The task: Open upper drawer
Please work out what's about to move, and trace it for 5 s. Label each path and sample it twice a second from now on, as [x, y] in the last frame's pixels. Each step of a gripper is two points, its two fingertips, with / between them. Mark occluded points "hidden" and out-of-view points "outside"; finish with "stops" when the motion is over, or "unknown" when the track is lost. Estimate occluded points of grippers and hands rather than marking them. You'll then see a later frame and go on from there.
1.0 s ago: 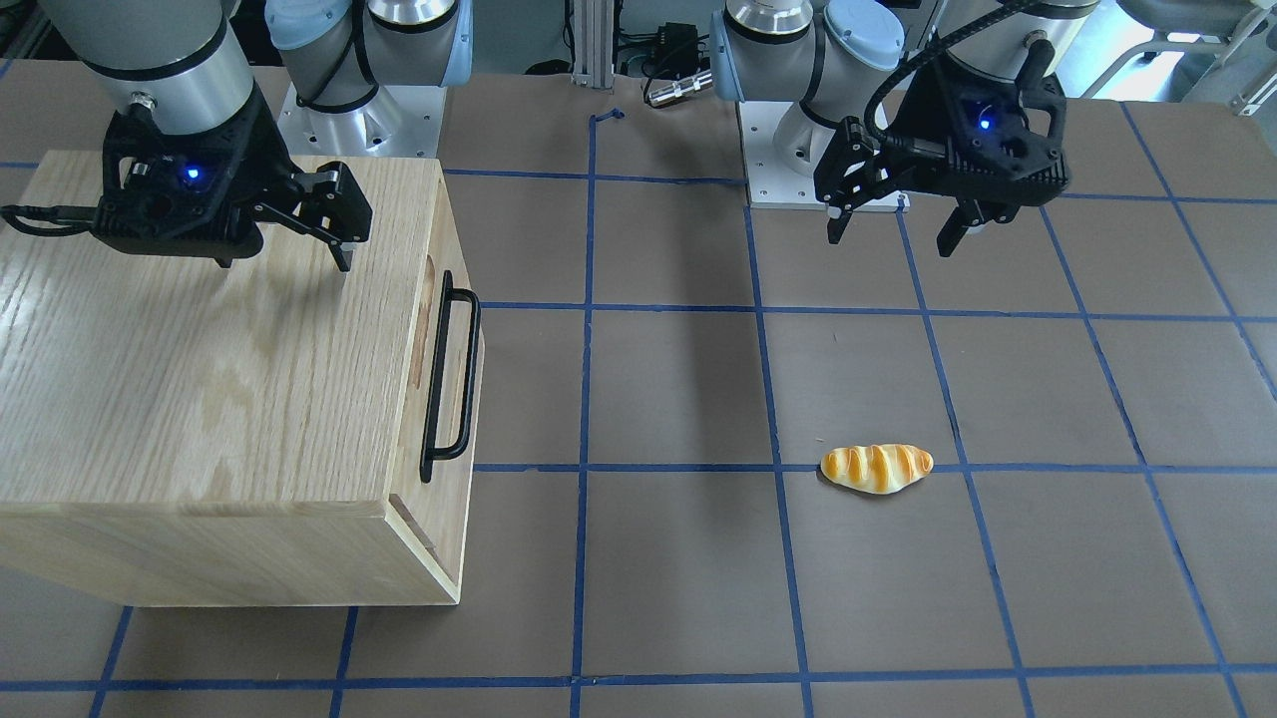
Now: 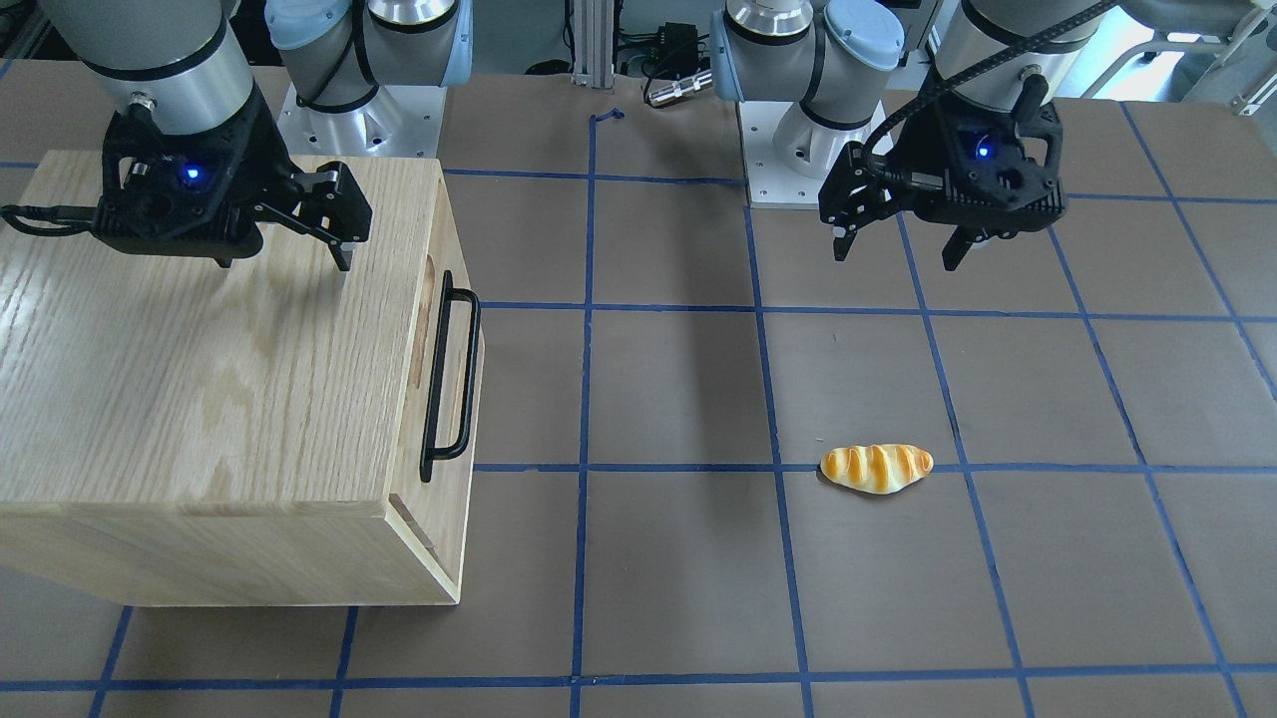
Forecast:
wooden drawer with black handle: [335, 367] [335, 367] [335, 367] [335, 367] [335, 367] [335, 367] [335, 367] [353, 367] [378, 367] [415, 367] [464, 367]
robot's left gripper: [947, 256]/[844, 250] [903, 308]/[806, 306] [717, 368]/[628, 372] [599, 367]/[513, 367] [562, 363]/[476, 360] [549, 366]/[463, 362] [547, 374]/[463, 370] [566, 387]/[482, 381] [589, 388]/[503, 378] [637, 393]/[552, 382] [699, 383]/[614, 371]

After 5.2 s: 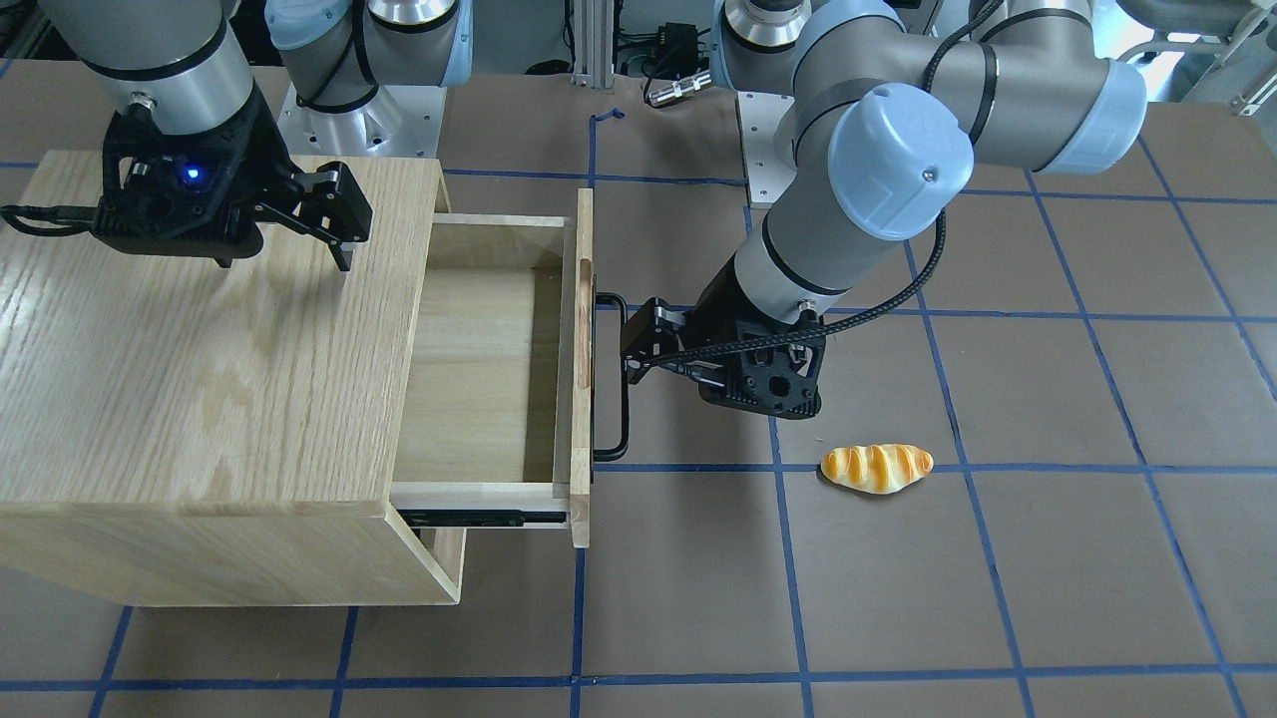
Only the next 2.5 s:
robot's left gripper: [721, 383]/[636, 370] [741, 378]/[656, 364] [771, 365]/[683, 350] [884, 277]/[784, 266] [907, 251]/[803, 242] [909, 247]/[805, 238]

